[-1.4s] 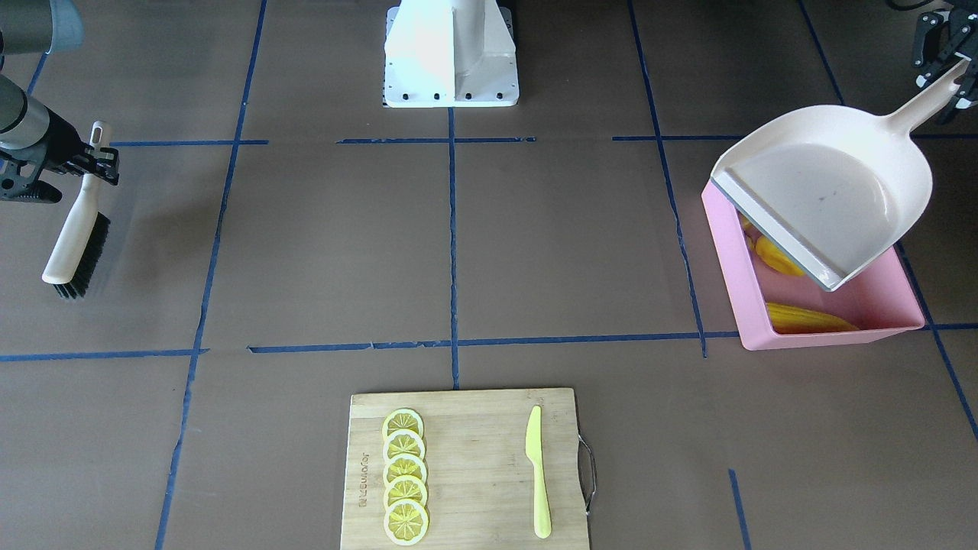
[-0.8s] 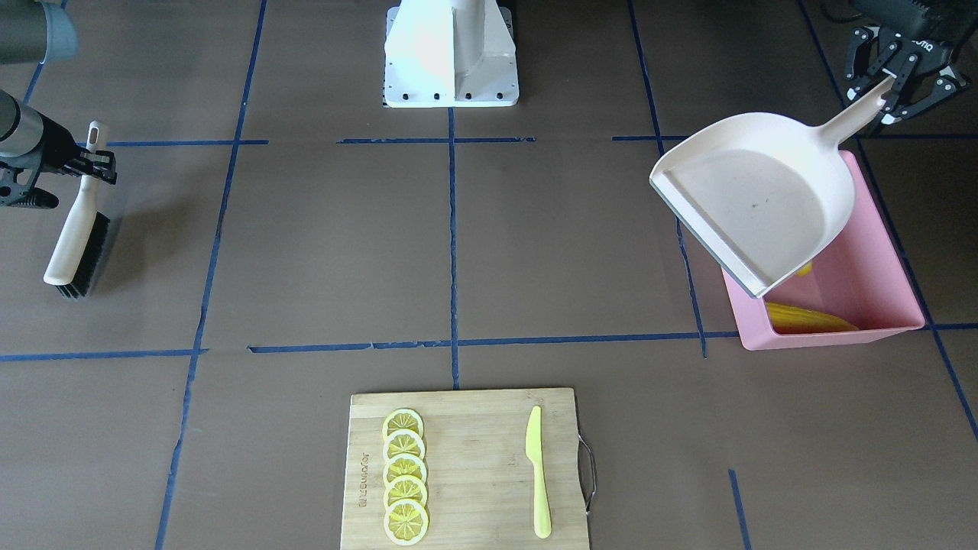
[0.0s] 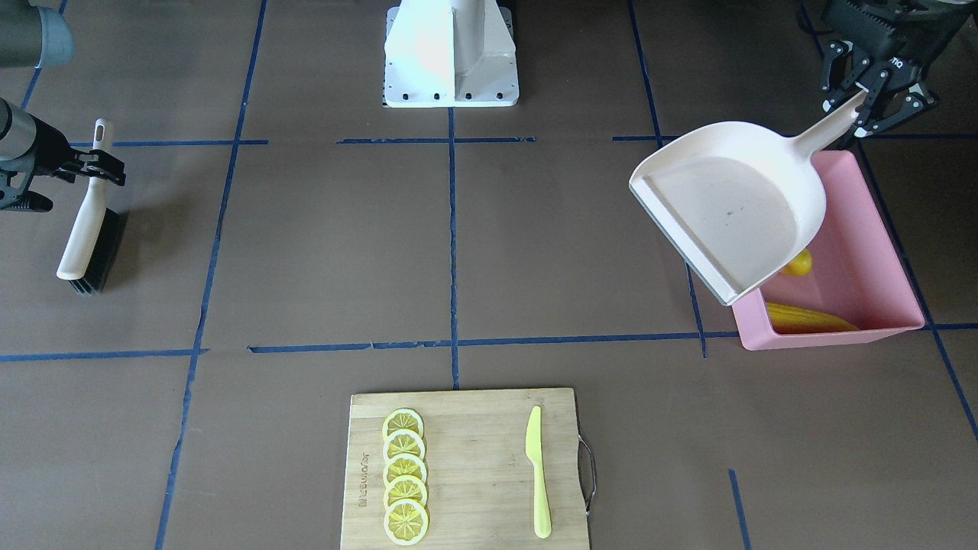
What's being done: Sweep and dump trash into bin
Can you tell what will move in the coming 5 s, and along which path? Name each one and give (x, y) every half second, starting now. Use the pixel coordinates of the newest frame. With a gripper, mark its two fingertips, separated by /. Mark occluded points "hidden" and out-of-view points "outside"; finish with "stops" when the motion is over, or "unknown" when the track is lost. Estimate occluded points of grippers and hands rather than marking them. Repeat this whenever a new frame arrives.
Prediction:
white dustpan: (733, 203) (689, 202) (638, 198) (580, 200) (539, 213) (517, 218) stops
robot's left gripper: (841, 148)/(823, 133) (789, 162)/(775, 147) (736, 164)/(727, 148) (667, 185)/(662, 169) (616, 213)/(613, 197) (596, 221)/(594, 206) (598, 225)/(595, 202) (610, 234)/(602, 189) (641, 227)/(619, 180) (806, 242)/(748, 207) outside/(914, 200)
robot's right gripper: (119, 181)/(73, 179) (78, 194)/(23, 189) (13, 206)/outside outside outside outside outside outside outside outside outside

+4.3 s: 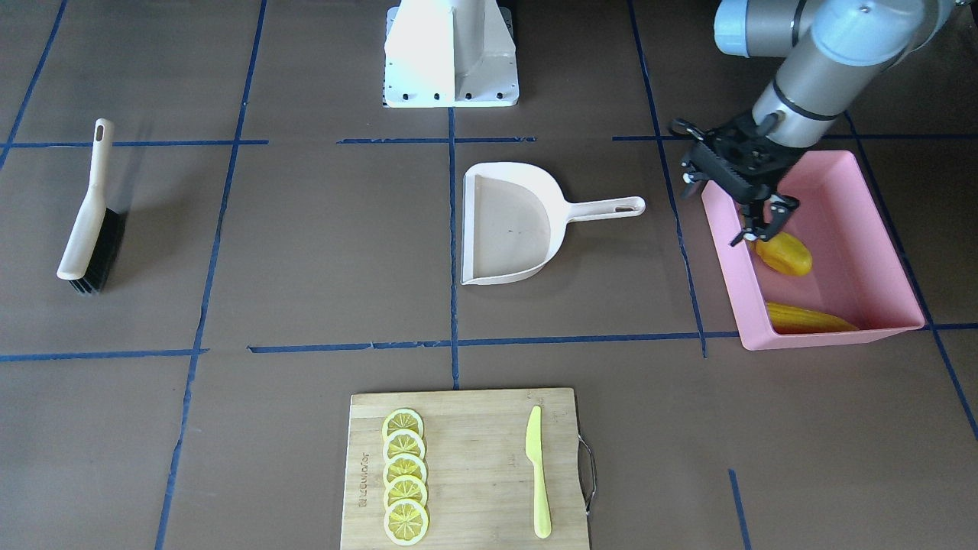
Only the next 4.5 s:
robot's left gripper: (738, 242)/(693, 200) (940, 222)/(868, 206) outside/(966, 184) outside outside outside stops

